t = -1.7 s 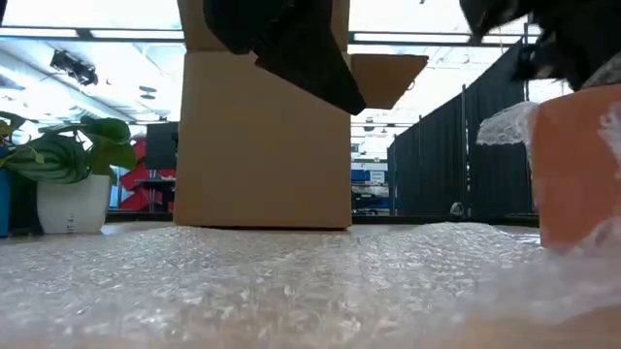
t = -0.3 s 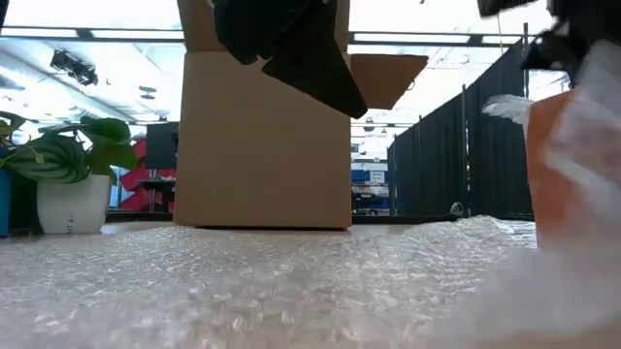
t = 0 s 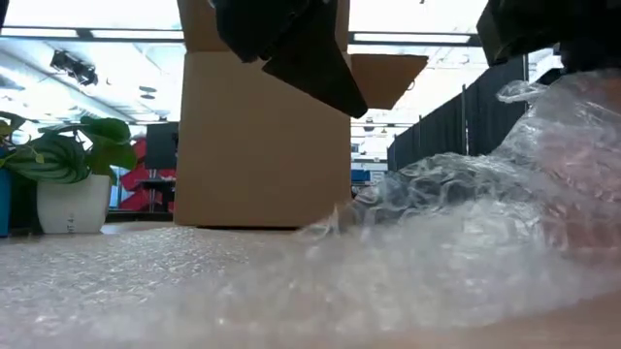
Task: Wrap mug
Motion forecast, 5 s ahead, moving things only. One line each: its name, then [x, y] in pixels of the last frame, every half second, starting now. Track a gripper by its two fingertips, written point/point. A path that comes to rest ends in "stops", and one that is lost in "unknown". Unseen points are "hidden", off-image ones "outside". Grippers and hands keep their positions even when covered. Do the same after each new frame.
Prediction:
orange mug: [597, 167] [601, 169] [606, 170] [609, 170] [611, 170] [619, 171] [619, 171] [619, 171] [619, 171] [607, 138] [571, 119]
bubble wrap sheet: [359, 247] [343, 261] [327, 275] [325, 278] [325, 279] [328, 279] [328, 279] [328, 279] [329, 277] [337, 270] [335, 257]
left gripper: [361, 116]/[366, 109] [361, 116]/[366, 109] [361, 116]/[367, 109] [360, 130]/[366, 122] [360, 145]/[366, 139] [346, 122]/[352, 114] [301, 53]/[316, 45] [323, 47]/[332, 40] [324, 47]/[332, 40] [313, 121]/[320, 111] [280, 208]/[290, 198]
right gripper: [585, 129]/[604, 129] [587, 138]/[606, 138] [589, 147]/[609, 147] [591, 150]/[611, 150] [593, 151]/[614, 151] [603, 127]/[619, 127] outside outside [590, 159]/[615, 155] [576, 145]/[602, 139] [551, 124]/[574, 112]

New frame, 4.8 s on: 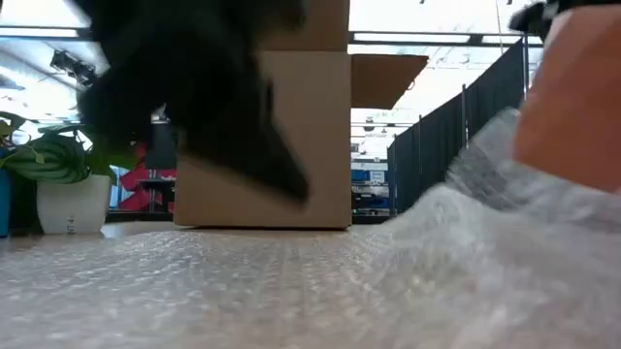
orange mug: [594, 102] [545, 139] [497, 176] [470, 196] [476, 191] [477, 190] [477, 190] [473, 189] [448, 185] [433, 168] [425, 157]
bubble wrap sheet: [344, 264] [324, 249] [303, 234] [300, 222] [321, 216] [325, 215] [325, 215] [319, 219] [289, 239] [279, 246] [281, 246]
left gripper: [301, 204]/[308, 193] [256, 213]/[271, 204] [211, 221]/[234, 215] [180, 226]/[203, 220] [168, 225]/[182, 216] [316, 135]/[334, 115] [399, 108]/[420, 88] [404, 148]/[422, 136] [408, 206]/[408, 193] [394, 234]/[388, 223] [379, 235]/[375, 225]
right gripper: [567, 107]/[592, 97] [533, 143]/[553, 130] [500, 179]/[514, 163] [484, 192]/[484, 170] [495, 172]/[470, 137] [555, 133]/[531, 105] [575, 151]/[575, 86] [547, 198]/[574, 88] [481, 184]/[488, 136] [444, 155]/[445, 134] [435, 137]/[438, 120]

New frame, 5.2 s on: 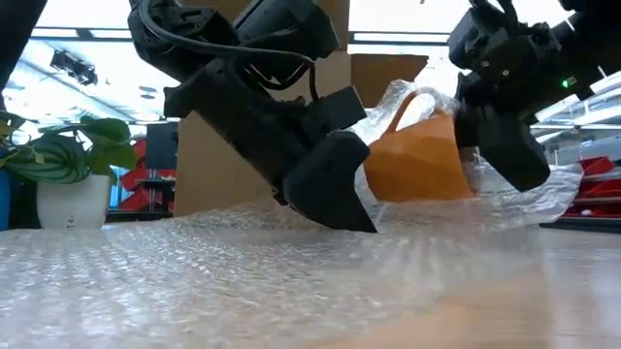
orange mug: [423, 157] [413, 181] [402, 170] [384, 168] [354, 138] [344, 153] [340, 180] [335, 197] stops
bubble wrap sheet: [281, 247] [264, 245] [261, 237] [266, 247] [271, 244] [268, 248] [264, 254] [262, 258] [262, 258] [272, 254] [272, 254]
left gripper: [376, 233]/[373, 223] [349, 174]/[355, 159] [336, 184]/[342, 174] [341, 244]/[349, 235] [323, 260]/[333, 251] [283, 182]/[294, 173] [239, 83]/[250, 74] [235, 55]/[243, 47] [290, 133]/[291, 127] [309, 175]/[311, 168] [305, 179]/[308, 171]
right gripper: [434, 137]/[438, 119] [429, 165]/[431, 147] [417, 158]/[420, 141] [395, 160]/[398, 143] [367, 127]/[369, 109] [357, 140]/[360, 122] [353, 166]/[356, 149] [347, 176]/[351, 157] [340, 161]/[343, 136] [339, 118]/[350, 97] [390, 85]/[399, 77]

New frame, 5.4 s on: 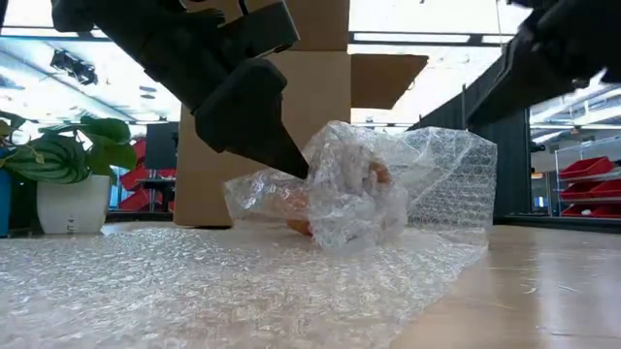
orange mug: [331, 197] [327, 199] [322, 201] [322, 198] [323, 195] [325, 193] [349, 191] [386, 185] [421, 184] [410, 185] [398, 186]
bubble wrap sheet: [272, 254] [257, 260] [244, 260] [247, 260] [247, 262] [247, 264] [303, 259] [367, 249] [378, 249] stops
left gripper: [305, 179]/[309, 171] [310, 180]/[313, 171] [310, 180]/[314, 169] [306, 164]/[312, 156] [302, 180]/[311, 170] [298, 196]/[311, 183] [316, 210]/[325, 198] [350, 223]/[355, 212] [379, 231]/[383, 220] [337, 211]/[342, 201] [296, 192]/[302, 181]
right gripper: [468, 123]/[475, 114] [372, 175]/[370, 165] [344, 202]/[339, 190] [350, 190]/[346, 179] [345, 188]/[343, 175] [340, 186]/[341, 172] [354, 176]/[360, 165] [383, 152]/[394, 147] [411, 150]/[425, 146] [402, 149]/[416, 146] [393, 149]/[407, 146]

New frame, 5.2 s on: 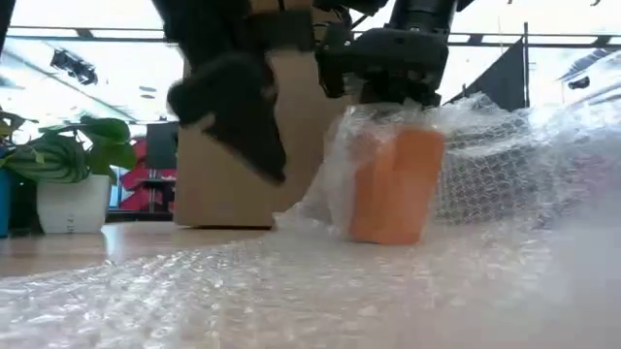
orange mug: [394, 186] [367, 185] [356, 186] [356, 186] [355, 185] [347, 185] [351, 185] [348, 185] [337, 186] [325, 186] [318, 185]
bubble wrap sheet: [374, 247] [353, 229] [364, 247] [364, 247] [361, 242] [315, 179] [354, 239] [315, 184] [275, 170] [235, 156] [240, 194]
left gripper: [279, 184]/[285, 174] [308, 104]/[315, 94] [310, 82]/[313, 72] [280, 45]/[281, 35] [249, 70]/[252, 44] [231, 107]/[232, 80] [239, 103]/[241, 78] [237, 105]/[239, 81] stops
right gripper: [389, 148]/[404, 145] [365, 148]/[380, 145] [361, 146]/[376, 144] [345, 140]/[377, 137] [346, 133]/[378, 129] [340, 140]/[371, 136] [338, 132]/[385, 131] [341, 138]/[379, 139] [335, 137]/[369, 137] [329, 137]/[359, 135] [327, 131]/[356, 130]

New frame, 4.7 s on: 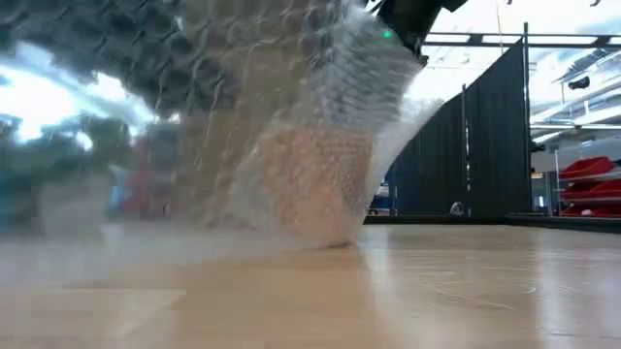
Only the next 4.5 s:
bubble wrap sheet: [218, 150] [255, 223] [209, 145] [218, 155] [216, 150] [227, 150] [281, 170] [281, 171] [250, 160] [285, 171]
left gripper: [237, 105]/[239, 82] [237, 105]/[239, 82] [237, 105]/[239, 82] [237, 105]/[239, 82] [235, 112]/[237, 90] [234, 130]/[236, 110] [240, 182]/[244, 165] [243, 184]/[247, 167] [247, 182]/[251, 167] [247, 178]/[252, 164]
right gripper: [327, 137]/[355, 135] [326, 128]/[357, 127] [321, 137]/[345, 136] [321, 137]/[345, 136] [323, 138]/[346, 136] [325, 138]/[347, 136] [327, 134]/[348, 134] [327, 132]/[348, 132] [315, 143]/[335, 143] [327, 138]/[346, 138]

